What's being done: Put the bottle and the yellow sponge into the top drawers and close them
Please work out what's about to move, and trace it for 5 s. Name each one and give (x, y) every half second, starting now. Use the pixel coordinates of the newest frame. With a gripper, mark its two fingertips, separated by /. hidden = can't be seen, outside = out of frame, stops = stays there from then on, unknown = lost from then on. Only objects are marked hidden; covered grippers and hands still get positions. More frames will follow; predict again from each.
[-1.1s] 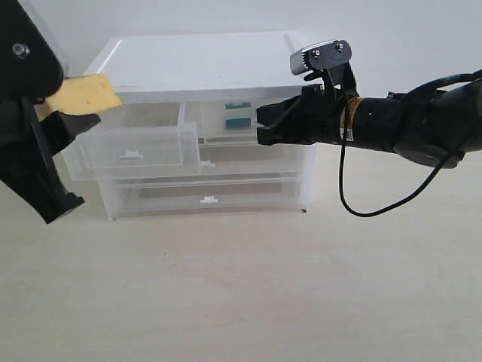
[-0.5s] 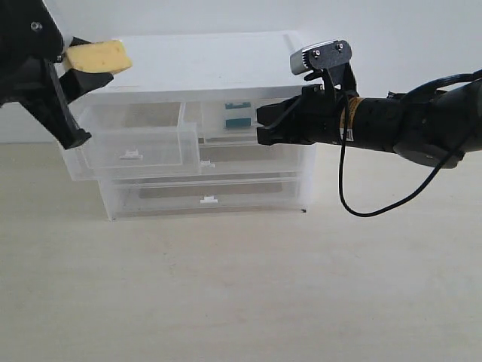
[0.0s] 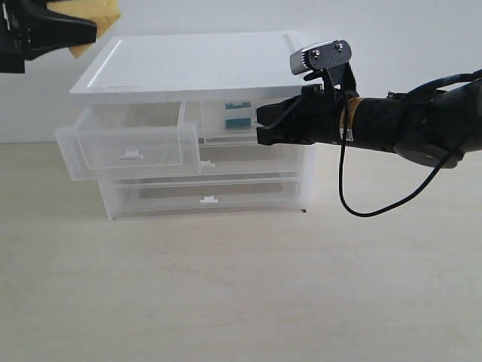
yellow sponge: (86, 21) (104, 85) (116, 117) (122, 144) (123, 146) (124, 143) (130, 120) (133, 117) stops
small clear plastic drawer: (130, 141) (130, 141) (130, 141) (130, 144) (130, 144) (131, 142) (139, 125) (144, 121) stops
robot's left gripper: outside/(109, 13) (118, 84)/(124, 99) (118, 88)/(127, 108) (114, 53)/(124, 69) (126, 113)/(127, 114) (137, 168)/(139, 170) (131, 136)/(133, 137) (132, 129)/(133, 130) (125, 126)/(127, 128) outside outside
robot's right gripper: (258, 115)/(258, 115) (258, 115)/(258, 115) (258, 115)/(258, 115) (258, 115)/(259, 115) (259, 115)/(259, 115) (259, 114)/(259, 114) (259, 115)/(259, 115) (260, 114)/(260, 114) (252, 120)/(252, 120) (338, 39)/(338, 39) (477, 74)/(477, 74)

